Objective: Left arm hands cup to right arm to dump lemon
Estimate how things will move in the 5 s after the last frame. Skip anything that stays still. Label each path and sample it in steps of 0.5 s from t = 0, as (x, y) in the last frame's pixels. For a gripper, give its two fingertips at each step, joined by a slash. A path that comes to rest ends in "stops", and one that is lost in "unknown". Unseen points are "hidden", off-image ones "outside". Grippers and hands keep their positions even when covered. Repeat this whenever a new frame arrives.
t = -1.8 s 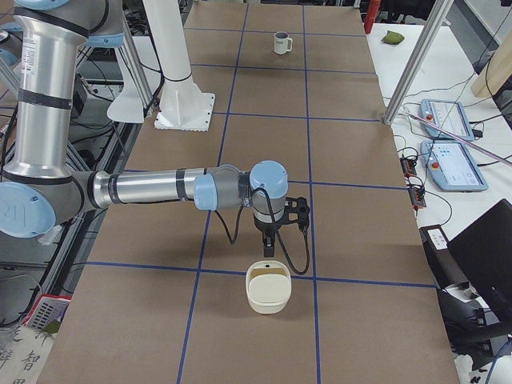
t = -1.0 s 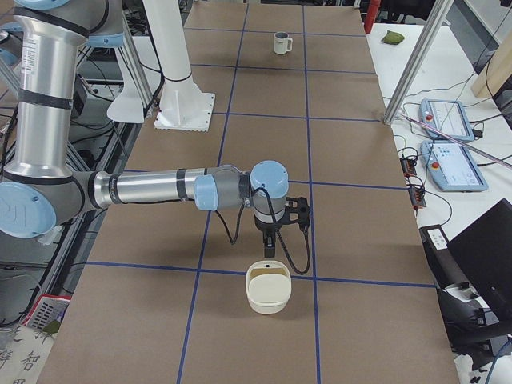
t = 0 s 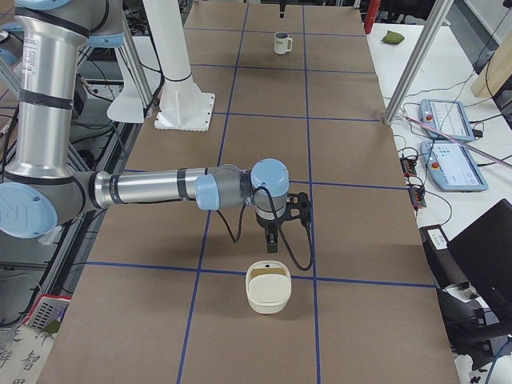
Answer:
white mug: (282, 43) (282, 43) (282, 43) (284, 42) (289, 40) (294, 38) (302, 52) (310, 66) (315, 73) (317, 77) (308, 78)
robot's left gripper: (282, 13)/(281, 19) (284, 23)/(282, 30) (282, 33)/(280, 40) (280, 38)/(279, 41) (283, 33)/(283, 33) (290, 33)/(290, 33) (291, 48)/(292, 48) (302, 62)/(303, 63) (309, 71)/(310, 71) (310, 71)/(310, 72) (304, 70)/(304, 71)
robot's right gripper: (269, 221)/(272, 247) (270, 219)/(274, 246) (270, 217)/(274, 244) (270, 217)/(273, 243) (272, 215)/(276, 241) (285, 196)/(294, 220) (307, 161)/(318, 182) (318, 122)/(329, 139) (308, 101)/(319, 114) (286, 88)/(296, 99) (279, 82)/(287, 94)

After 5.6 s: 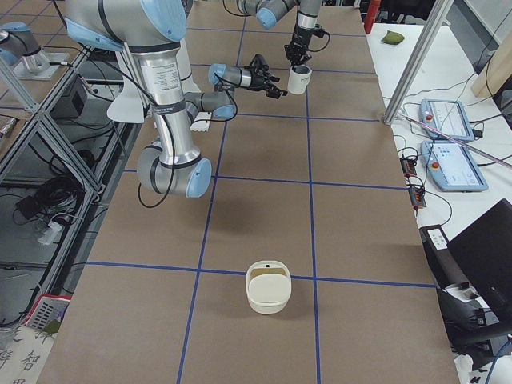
white mug: (299, 79) (295, 81) (291, 82) (287, 84) (286, 85) (285, 85) (285, 85) (284, 85) (284, 84) (284, 83) (291, 92)
robot's left gripper: (290, 74)/(291, 74) (285, 76)/(286, 77) (281, 77)/(281, 78) (278, 78)/(278, 78) (277, 79)/(277, 79) (277, 79)/(277, 79) (276, 79)/(276, 79) (275, 79)/(276, 79) (274, 77)/(277, 79) (277, 55)/(292, 62) (288, 47)/(304, 52)
robot's right gripper: (280, 82)/(287, 94) (280, 82)/(286, 94) (280, 83)/(286, 95) (280, 84)/(287, 96) (280, 86)/(287, 98) (280, 86)/(286, 98) (279, 86)/(286, 98) (279, 86)/(286, 98) (280, 86)/(286, 97) (281, 85)/(287, 96) (289, 89)/(295, 101)

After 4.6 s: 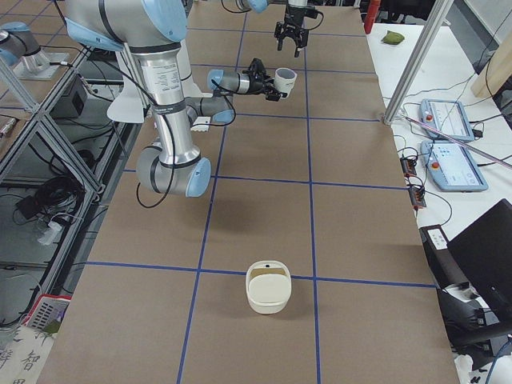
white mug: (284, 82) (292, 94) (300, 105) (298, 127) (296, 149) (287, 181) (276, 212) (264, 233) (263, 239) (262, 245) (262, 249)
yellow-green lemon: hidden hidden hidden hidden (294, 153) (284, 181) (272, 212) (262, 232) hidden hidden hidden
robot's left gripper: (279, 52)/(295, 59) (288, 47)/(304, 52) (289, 50)/(304, 55) (289, 50)/(305, 55) (289, 50)/(304, 56) (288, 51)/(303, 57) (286, 53)/(301, 59) stops
robot's right gripper: (281, 84)/(287, 96) (291, 92)/(296, 103) (299, 111)/(304, 123) (298, 127)/(303, 141) (295, 147)/(298, 164) (287, 185)/(290, 205) (275, 203)/(277, 226) (262, 221)/(264, 246) (259, 229)/(258, 251) (260, 233)/(257, 253) (265, 230)/(262, 248)

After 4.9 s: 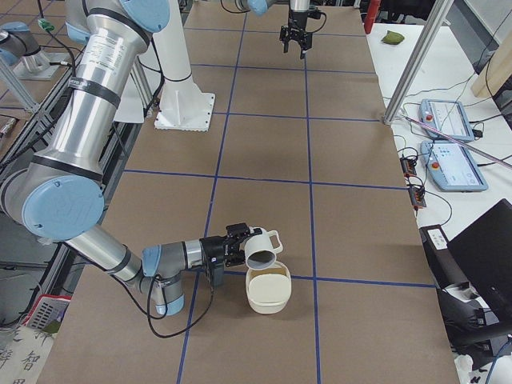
white mug: (262, 250) (265, 248) (268, 247) (271, 246) (271, 248) (270, 250) (271, 251) (271, 252) (284, 236) (300, 217) (316, 197)
robot's left gripper: (286, 54)/(301, 60) (286, 54)/(301, 59) (286, 54)/(301, 59) (287, 53)/(302, 59) (288, 52)/(303, 57) (289, 47)/(304, 52) stops
robot's right gripper: (263, 231)/(260, 250) (267, 231)/(264, 247) (271, 230)/(267, 244) (275, 231)/(270, 242) (276, 234)/(271, 240) (276, 241)/(270, 241) (274, 249)/(269, 243) (276, 246)/(271, 239) (289, 224)/(281, 225) (300, 208)/(292, 218) (318, 181)/(312, 198)

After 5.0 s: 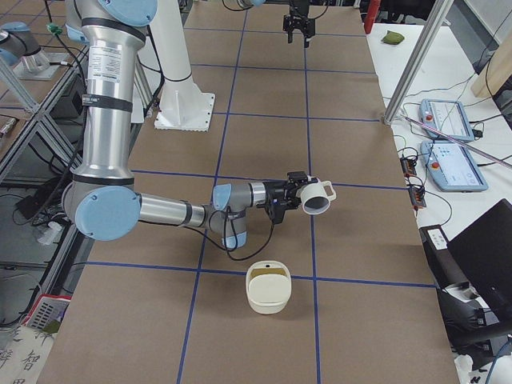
white mug: (316, 197) (316, 168) (316, 139) (316, 110) (308, 97) (302, 88) stops
robot's left gripper: (290, 45)/(305, 49) (294, 46)/(309, 51) (299, 51)/(313, 56) (304, 57)/(315, 66) (298, 62)/(306, 73) (294, 66)/(301, 77) (295, 68)/(301, 77) (294, 69)/(300, 78) (292, 71)/(298, 79) stops
robot's right gripper: (318, 182)/(312, 199) (326, 151)/(324, 171) (323, 126)/(325, 144) (310, 104)/(314, 118) (302, 96)/(305, 108) (300, 89)/(303, 101) (298, 88)/(300, 99) stops

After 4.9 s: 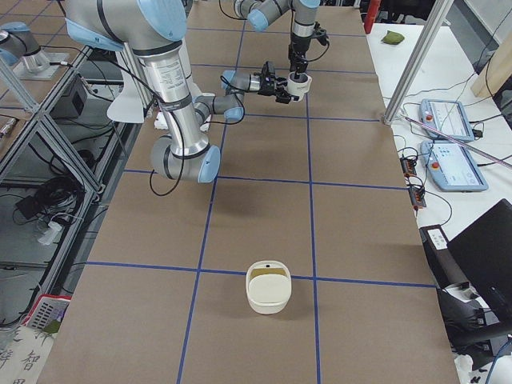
white mug: (298, 86) (298, 86) (298, 85) (298, 84) (308, 68) (318, 51) (314, 40) (307, 33) (297, 34) (292, 35) (287, 37)
robot's left gripper: (291, 73)/(296, 80) (292, 77)/(293, 78) (292, 77)/(292, 77) (294, 75)/(294, 75) (304, 63)/(304, 63) (313, 42)/(313, 42) (311, 29)/(311, 29) (306, 24)/(306, 25) (294, 26)/(294, 27) (283, 28)/(283, 29) (283, 30)/(283, 30)
robot's right gripper: (297, 87)/(299, 99) (297, 87)/(299, 99) (296, 87)/(298, 100) (296, 89)/(298, 102) (294, 90)/(297, 104) (299, 94)/(302, 107) (316, 111)/(320, 124) (330, 142)/(338, 155) (324, 179)/(335, 196) (307, 201)/(318, 222) (298, 204)/(309, 226)

